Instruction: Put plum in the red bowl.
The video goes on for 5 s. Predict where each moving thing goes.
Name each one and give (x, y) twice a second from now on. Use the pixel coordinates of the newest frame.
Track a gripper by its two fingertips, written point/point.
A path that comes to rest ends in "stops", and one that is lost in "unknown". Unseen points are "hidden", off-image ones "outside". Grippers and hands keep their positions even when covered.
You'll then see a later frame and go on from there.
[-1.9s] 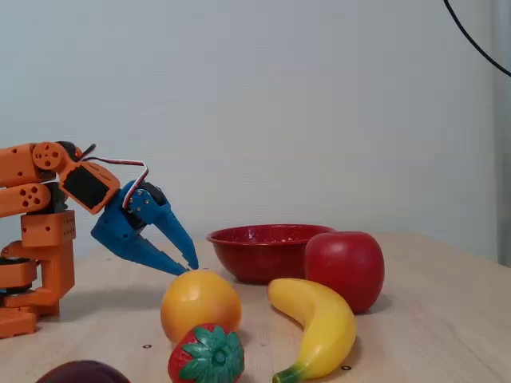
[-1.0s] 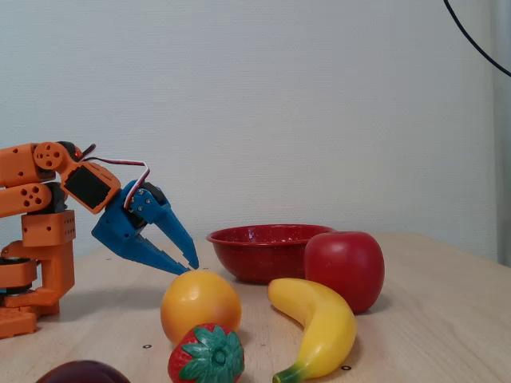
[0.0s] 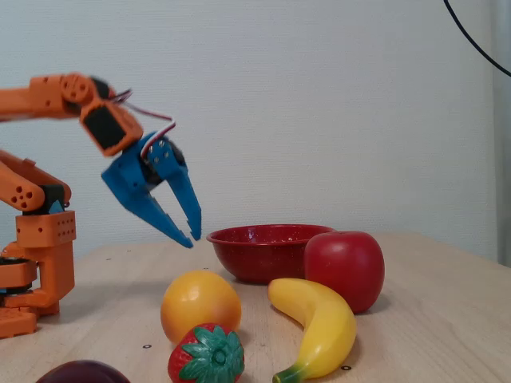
blue robot gripper: (191, 247)/(198, 239) (173, 233)/(182, 227) (135, 249)/(180, 223) (68, 310)/(200, 230) (0, 371)/(220, 237) (0, 381)/(225, 271) (0, 381)/(230, 307) (2, 381)/(235, 314) (7, 381)/(243, 315) (13, 381)/(251, 315) (14, 381)/(250, 316)

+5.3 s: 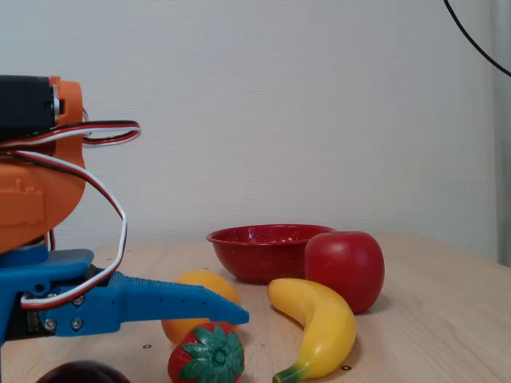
dark purple plum: (83, 381) (83, 381) (83, 381) (81, 380) (84, 358) (98, 251) (113, 144) (232, 35) (243, 51) (281, 141) (288, 211)
blue robot gripper: (16, 381)/(248, 319) (16, 381)/(219, 355) (16, 381)/(189, 381) (16, 381)/(160, 381) (22, 365)/(163, 362) (43, 275)/(179, 258) (64, 184)/(196, 154) (217, 74)/(282, 16) (239, 87)/(277, 29) (277, 170)/(309, 125) (271, 228)/(303, 184)

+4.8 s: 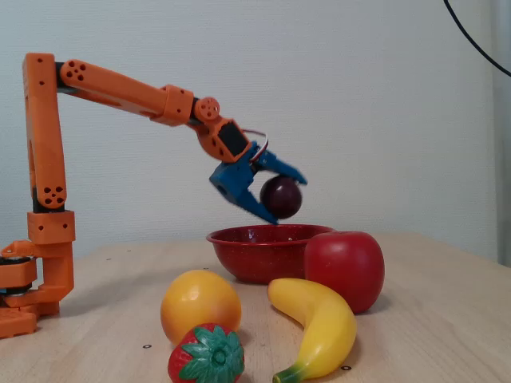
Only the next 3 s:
dark purple plum: (281, 197) (298, 233) (256, 254) (267, 255) stops
blue robot gripper: (278, 223)/(306, 184) (261, 235)/(299, 184) (272, 179)/(299, 156) (248, 144)/(252, 134) (214, 200)/(219, 191) (203, 257)/(210, 249) (187, 277)/(196, 270)

